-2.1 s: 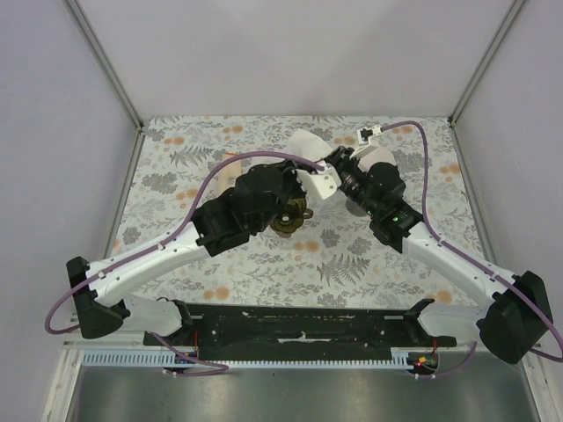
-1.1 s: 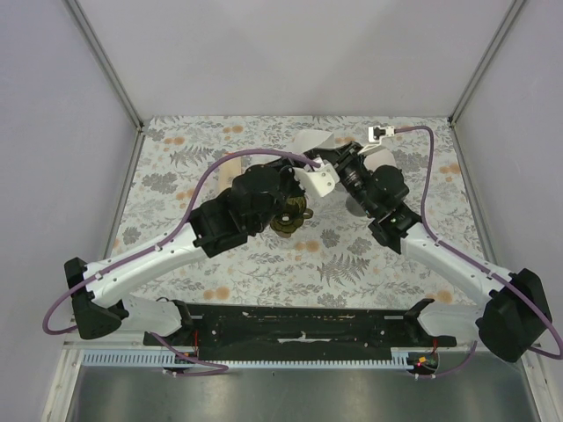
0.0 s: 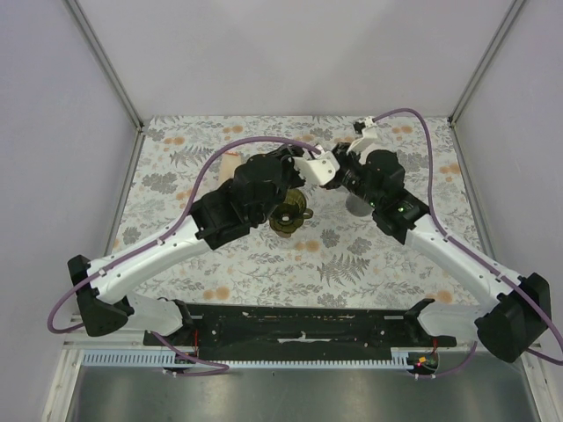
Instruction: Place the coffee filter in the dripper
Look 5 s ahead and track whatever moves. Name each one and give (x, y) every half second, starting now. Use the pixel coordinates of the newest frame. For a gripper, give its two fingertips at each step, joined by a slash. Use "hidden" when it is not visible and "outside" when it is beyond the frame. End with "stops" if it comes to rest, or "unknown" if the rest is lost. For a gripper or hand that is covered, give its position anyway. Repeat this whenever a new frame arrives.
white paper coffee filter: (313, 160) hidden (288, 200) (285, 198) (281, 197) (281, 199) (282, 198) stops
robot's left gripper: (288, 145)/(292, 151) (267, 157)/(286, 176) (262, 190)/(280, 205) (257, 186)/(276, 195) (260, 194)/(265, 196) (264, 198)/(266, 198) (262, 197)/(270, 200) (241, 179)/(261, 183) (242, 201)/(259, 202) (251, 202)/(264, 203) (252, 200)/(263, 200)
robot's right gripper: (305, 163)/(305, 163) (296, 183)/(296, 183) (292, 207)/(292, 207) (289, 208)/(289, 208) (286, 206)/(292, 203) (288, 181)/(291, 178) (286, 201)/(286, 201) (283, 213)/(283, 213) (281, 217)/(281, 217) (281, 218)/(282, 217) (283, 210)/(287, 206)

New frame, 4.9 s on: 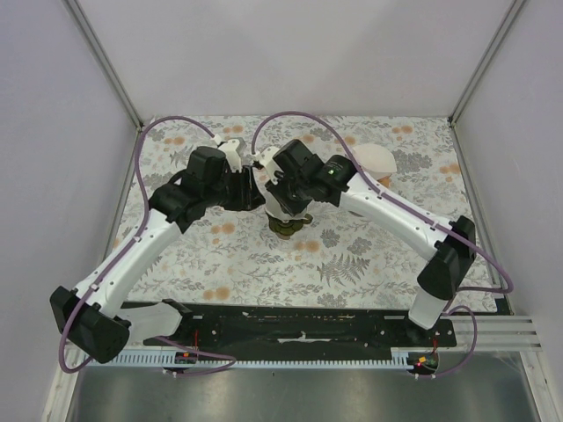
white paper coffee filter: (285, 200) (286, 201) (287, 202) (282, 204) (277, 207) (278, 206) (279, 205) (281, 205) (280, 203) (279, 203) (276, 209)
robot's left gripper: (252, 200)/(264, 200) (248, 197)/(262, 199) (252, 192)/(268, 195) (255, 184)/(272, 187) (252, 205)/(266, 209) (254, 206)/(267, 211) (255, 204)/(268, 210) (256, 203)/(268, 209) (254, 184)/(270, 191) (253, 200)/(265, 209) (253, 201)/(263, 208)
robot's right gripper: (283, 211)/(287, 206) (279, 205)/(284, 197) (290, 190)/(302, 179) (282, 205)/(292, 196) (284, 206)/(295, 196) (285, 198)/(296, 182) (287, 237)/(280, 212) (282, 231)/(281, 229) (279, 228)/(279, 227) (284, 239)/(279, 229) (286, 244)/(276, 222)

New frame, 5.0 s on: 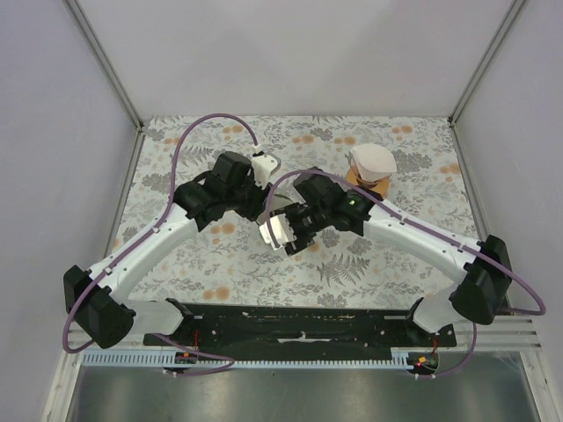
robot's left gripper: (253, 201)/(264, 208) (254, 201)/(263, 208) (254, 201)/(264, 209) (255, 200)/(265, 207) (255, 200)/(265, 207) (255, 200)/(265, 208) (255, 199)/(266, 208) (246, 189)/(268, 207) (240, 182)/(264, 200) (236, 171)/(262, 189) (187, 158)/(217, 168)
robot's right gripper: (285, 244)/(276, 225) (291, 206)/(295, 177) (278, 203)/(291, 185) (280, 200)/(281, 199) (280, 211)/(291, 196) (270, 203)/(276, 193) (269, 196)/(269, 195) (272, 205)/(278, 195) (271, 209)/(283, 188) (271, 200)/(284, 177) (361, 131)/(391, 116)

